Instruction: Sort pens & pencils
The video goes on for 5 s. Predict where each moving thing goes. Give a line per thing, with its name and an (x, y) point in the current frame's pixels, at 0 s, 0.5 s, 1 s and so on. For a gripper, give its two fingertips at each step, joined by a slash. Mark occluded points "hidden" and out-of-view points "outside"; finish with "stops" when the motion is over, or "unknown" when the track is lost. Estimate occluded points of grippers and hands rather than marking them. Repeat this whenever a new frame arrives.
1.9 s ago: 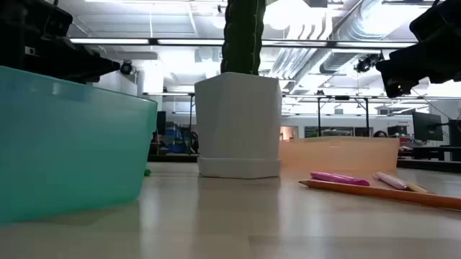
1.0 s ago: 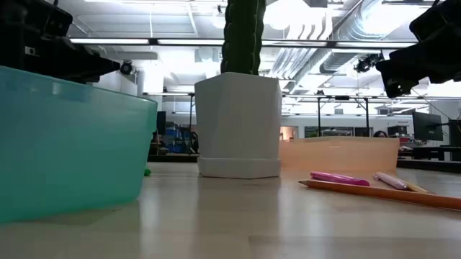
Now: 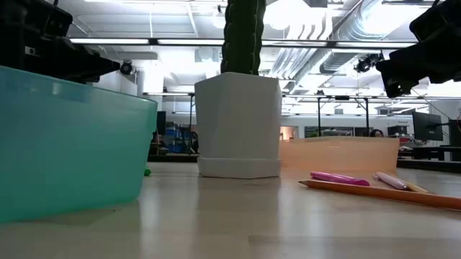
robot's left gripper: (120, 67)/(114, 65) (120, 64)/(114, 59) (121, 51)/(117, 39) (123, 27)/(119, 15) (120, 16)/(115, 4) outside outside outside (122, 31)/(116, 22) (107, 44)/(100, 38) (100, 46)/(92, 41)
robot's right gripper: (390, 61)/(377, 69) (390, 61)/(377, 69) (389, 58)/(377, 63) outside outside/(368, 5) outside outside (383, 12)/(379, 25) (381, 80)/(385, 91) (354, 99)/(367, 109) (334, 125)/(349, 134)

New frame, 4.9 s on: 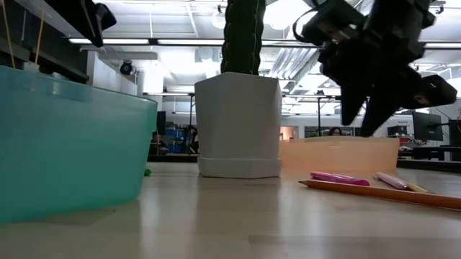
magenta pen: (339, 178) (339, 178) (339, 178) (339, 178) (339, 178) (339, 178) (339, 179) (336, 179) (335, 179) (335, 179) (319, 153)
robot's left gripper: (101, 46)/(94, 41) (96, 47)/(88, 41) (93, 45)/(85, 40) (90, 45)/(82, 39) (90, 45)/(82, 39) (87, 47)/(78, 41) (87, 47)/(78, 42) stops
robot's right gripper: (345, 126)/(361, 135) (321, 129)/(336, 133) (323, 144)/(339, 146) (327, 148)/(345, 150) (330, 148)/(349, 149) (329, 159)/(347, 159) (329, 170)/(348, 170) (334, 182)/(354, 182) (339, 182)/(354, 182) (341, 182)/(348, 182) (323, 154)/(330, 154)

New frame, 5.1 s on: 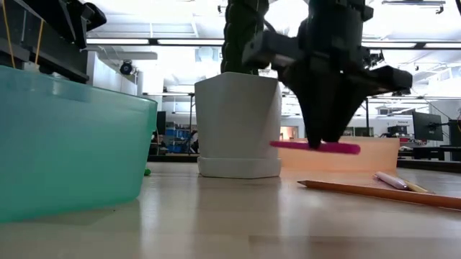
magenta pen: (316, 147) (316, 117) (272, 52) (259, 26) hidden hidden hidden hidden hidden hidden (297, 14)
robot's left gripper: (84, 48)/(75, 43) (83, 48)/(74, 44) (84, 46)/(75, 41) (93, 37)/(84, 30) stops
robot's right gripper: (320, 146)/(327, 147) (318, 114)/(325, 116) (276, 49)/(283, 53) (264, 22)/(271, 28) outside outside outside outside outside outside (300, 16)/(303, 17)

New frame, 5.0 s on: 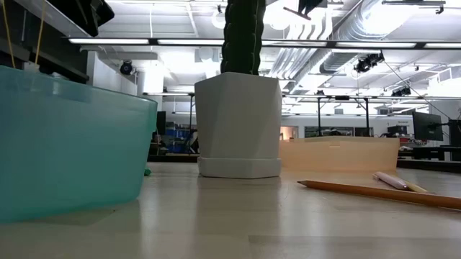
magenta pen: (297, 14) (308, 42) (316, 86) (326, 113) (329, 125) (331, 132) hidden hidden hidden hidden hidden
robot's right gripper: (300, 16)/(303, 17) (310, 46)/(313, 47) (320, 87)/(323, 88) (329, 114)/(332, 115) (332, 129)/(335, 131) (330, 130)/(334, 132) (328, 129)/(335, 133) (309, 88)/(315, 95) (310, 14)/(311, 24) outside/(317, 3) (357, 20)/(357, 35)

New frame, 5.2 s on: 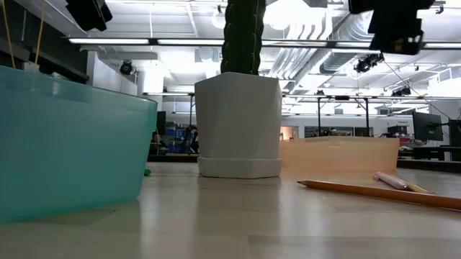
robot's left gripper: (105, 30)/(100, 21) (107, 30)/(102, 21) (107, 30)/(101, 21) (106, 30)/(99, 22) (108, 32)/(102, 24) (105, 28)/(96, 21) (104, 28)/(94, 20) (100, 30)/(90, 23) (95, 33)/(84, 26) stops
robot's right gripper: (372, 37)/(373, 51) (360, 49)/(369, 62) (360, 93)/(375, 101) (341, 111)/(353, 114) (359, 126)/(374, 128) (364, 134)/(380, 135) (369, 139)/(386, 140) (370, 148)/(387, 149) (370, 154)/(386, 154) (375, 153)/(391, 152) (364, 145)/(380, 146)

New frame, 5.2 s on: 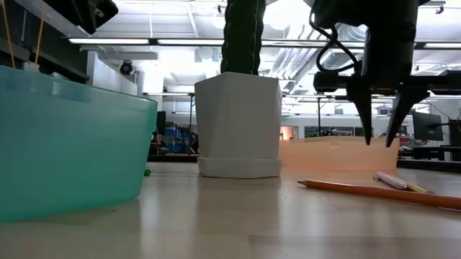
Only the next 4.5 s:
pale pink pen: (390, 181) (390, 181) (390, 181) (390, 181) (390, 181) (390, 181) (387, 181) (383, 181) (383, 181) (373, 168)
robot's right gripper: (371, 145)/(387, 147) (366, 146)/(382, 147) (371, 150)/(388, 152) (376, 164)/(393, 165) (372, 170)/(389, 172) (378, 172)/(395, 173) (374, 174)/(392, 176) (374, 182)/(389, 184) (379, 183)/(384, 183) (367, 168)/(369, 168)

